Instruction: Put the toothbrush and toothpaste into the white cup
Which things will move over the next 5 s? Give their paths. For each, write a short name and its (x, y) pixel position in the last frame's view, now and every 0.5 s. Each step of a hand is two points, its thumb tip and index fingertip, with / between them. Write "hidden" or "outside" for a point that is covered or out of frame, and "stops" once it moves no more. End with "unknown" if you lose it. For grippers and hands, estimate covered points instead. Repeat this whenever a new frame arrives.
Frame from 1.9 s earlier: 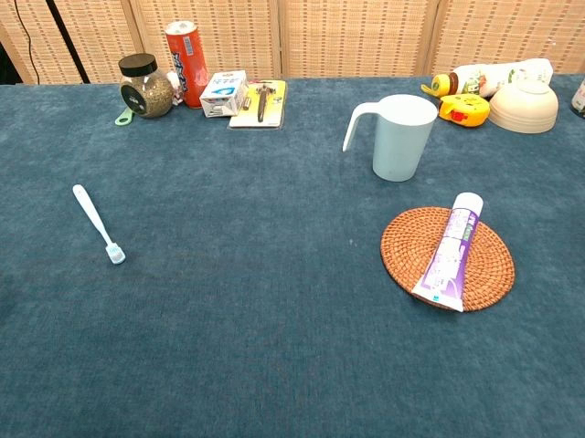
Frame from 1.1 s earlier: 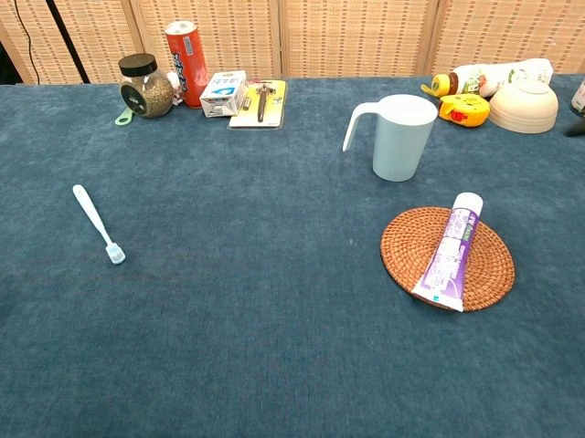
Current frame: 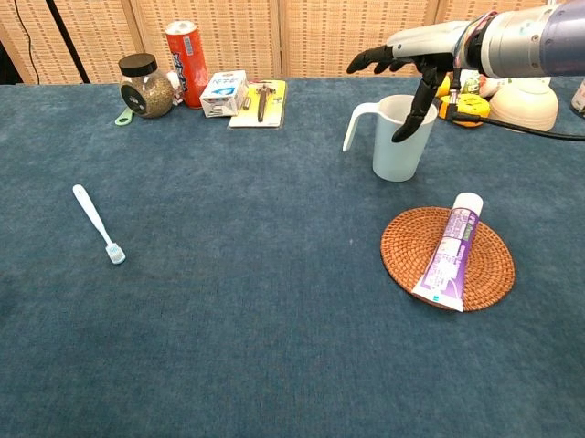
white plastic cup with handle: (399, 135) (399, 135) (394, 135) (361, 138) (300, 154) (272, 170) stops
right robot hand: (394, 140)/(348, 71) (402, 145)/(359, 81) (396, 145)/(364, 92) (363, 146)/(336, 101) (300, 165)/(272, 115) (270, 184)/(245, 134) (276, 187)/(248, 136) (286, 175)/(247, 113) (409, 127)/(404, 51) outside outside

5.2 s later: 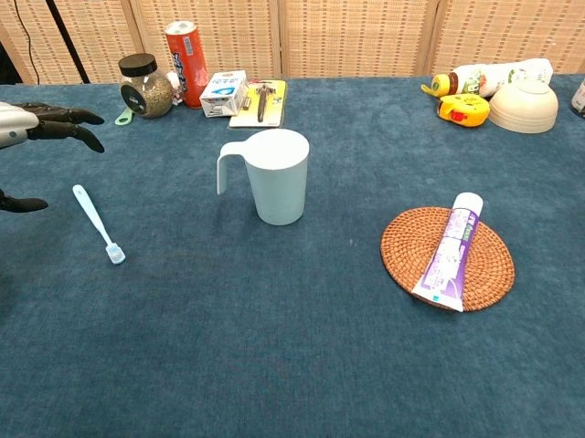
light blue toothbrush: (99, 224) (99, 224) (99, 224) (100, 224) (101, 221) (100, 201) (103, 112) (178, 58) (247, 62) (265, 95) (269, 136)
left robot hand: (46, 204)/(102, 151) (69, 212)/(111, 180) (89, 221)/(113, 204) (95, 228)/(114, 214) (100, 227)/(108, 219) (99, 206)/(105, 199) (105, 124)/(111, 114) (176, 55)/(181, 43) (249, 72)/(254, 62) (267, 103)/(269, 92) (244, 91)/(245, 66)

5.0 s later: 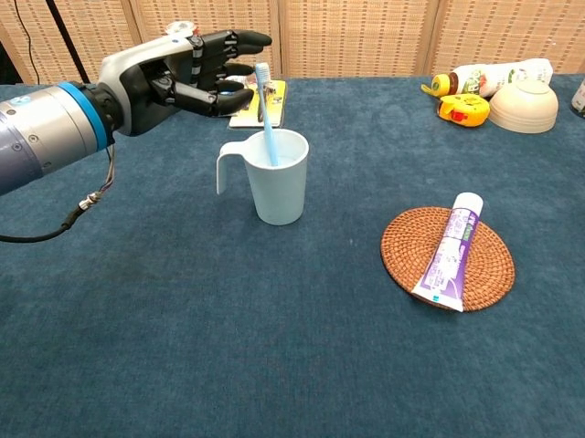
purple toothpaste tube: (452, 255) (452, 255) (452, 255) (452, 255) (452, 255) (452, 255) (461, 260) (464, 263) (453, 236) (446, 191) (427, 95)
round woven coaster: (447, 258) (447, 258) (447, 258) (447, 258) (447, 258) (447, 258) (447, 258) (462, 267) stops
left robot hand: (251, 94)/(253, 70) (158, 60)/(152, 19) outside outside outside outside outside outside outside outside outside
right robot hand: outside outside (578, 216)/(486, 141) (543, 260)/(425, 190) (498, 266)/(398, 231) (492, 281)/(418, 257) (493, 289)/(442, 270) (484, 293)/(448, 274) (476, 263)/(441, 237) (469, 207)/(445, 170) (452, 106)/(431, 63)

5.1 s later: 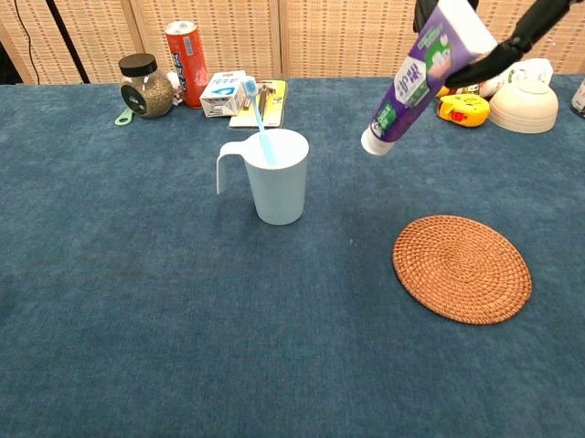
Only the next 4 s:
light blue toothbrush: (266, 145) (266, 145) (266, 145) (266, 145) (266, 145) (266, 145) (256, 149) (249, 151) (249, 151)
purple toothpaste tube: (422, 73) (353, 39) (282, 49) (263, 68) (267, 86) (276, 112) (274, 142) (269, 155) (268, 156)
right robot hand: (448, 83)/(427, 39) (372, 17)/(358, 0) (283, 27)/(285, 3) (259, 52)/(269, 23) (263, 79)/(273, 52) (273, 104)/(282, 82) (282, 113)/(282, 98) (293, 90)/(286, 78) (438, 40)/(428, 25)

